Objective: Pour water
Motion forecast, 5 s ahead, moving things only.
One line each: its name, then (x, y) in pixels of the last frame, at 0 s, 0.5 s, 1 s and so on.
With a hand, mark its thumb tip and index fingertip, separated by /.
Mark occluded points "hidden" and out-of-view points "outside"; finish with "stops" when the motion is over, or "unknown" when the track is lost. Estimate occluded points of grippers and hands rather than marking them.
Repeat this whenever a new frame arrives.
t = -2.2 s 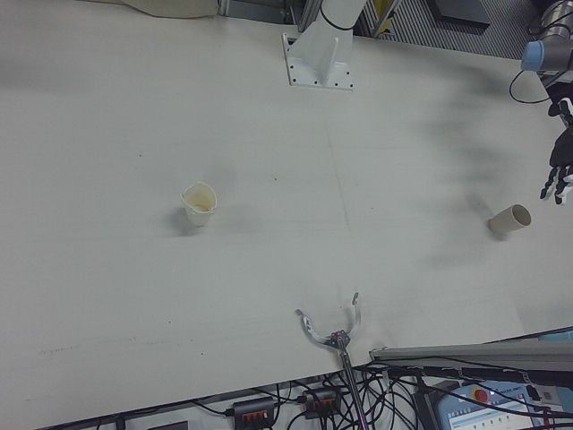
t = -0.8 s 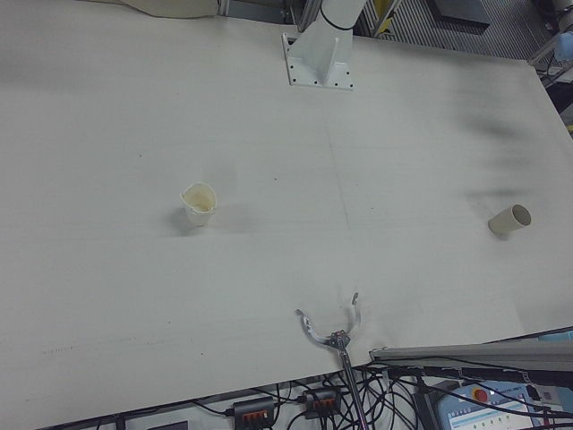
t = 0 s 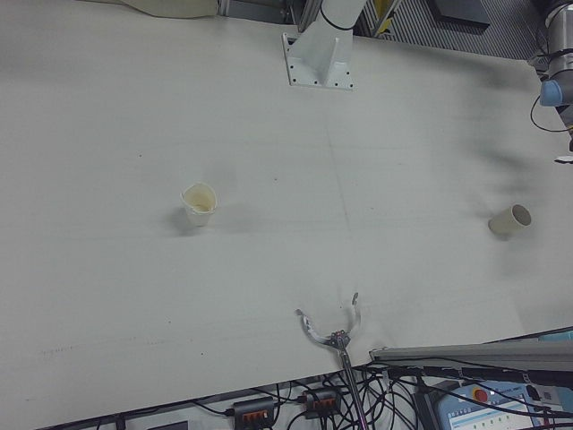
right robot hand: (555, 160)/(571, 216) (548, 171)/(571, 225) (540, 181)/(571, 234) (532, 189)/(569, 241) (523, 192)/(562, 245) (514, 196)/(554, 249) (507, 198)/(546, 250) (502, 199)/(537, 251) (494, 196)/(525, 251) (494, 199)/(515, 242) (495, 203)/(505, 233)

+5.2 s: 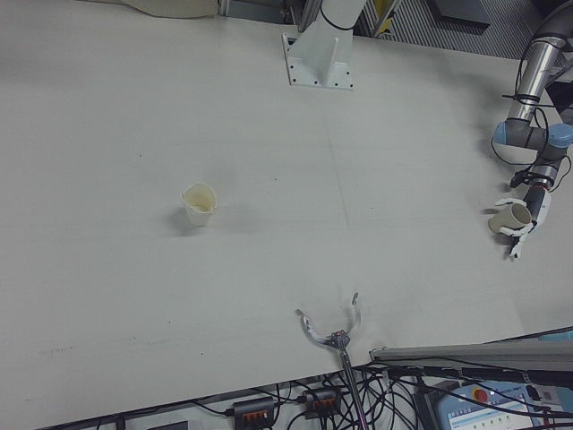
beige cylindrical cup: (509, 218) (525, 209) (541, 200) (557, 192) (560, 189) (563, 185) (566, 182) (568, 179) stops
left robot hand: outside outside outside outside outside outside (83, 168)/(27, 269) (146, 182)/(87, 273) (180, 183)/(127, 267) (195, 175)/(154, 253) (205, 170)/(173, 244)
right robot hand: (495, 204)/(500, 229) (511, 197)/(517, 220) (527, 190)/(533, 211) (543, 183)/(549, 202) (547, 180)/(552, 199) (550, 176)/(556, 196) (553, 173)/(559, 193) (555, 170)/(561, 189) stops

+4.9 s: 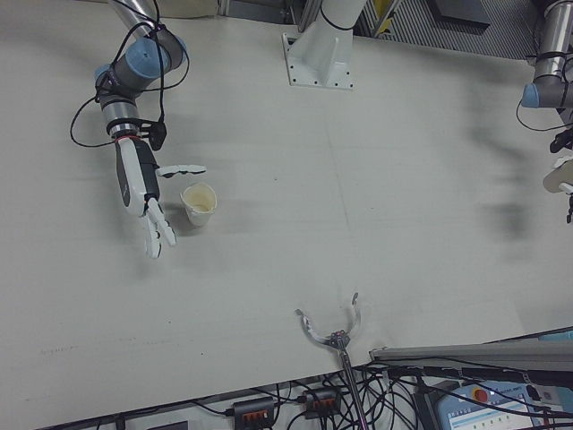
left robot hand: (205, 169)/(173, 244) (205, 170)/(174, 245) (206, 172)/(175, 246) (206, 173)/(176, 247) (208, 171)/(179, 246) (211, 175)/(183, 244) (214, 177)/(186, 242) (217, 175)/(189, 240) (219, 177)/(193, 241) (222, 178)/(196, 242) (224, 180)/(200, 235)

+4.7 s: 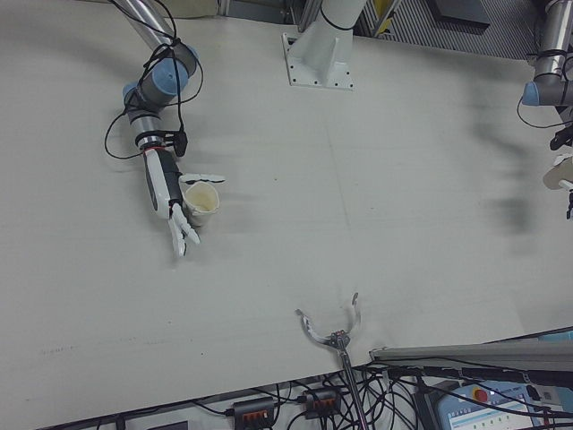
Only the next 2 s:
cream paper cup with bent rim: (201, 202) (202, 199) (203, 196) (204, 193) (195, 189)
beige cylindrical cup: (568, 173) (565, 173) (563, 174) (560, 174) (479, 166)
left robot hand: (223, 179)/(198, 243) (225, 181)/(203, 227) (228, 182)/(207, 212) (230, 184)/(212, 196) (224, 183)/(204, 194)
right robot hand: (553, 165)/(560, 183) (551, 165)/(557, 183) (548, 165)/(554, 183) (545, 166)/(552, 183) (462, 155)/(461, 173)

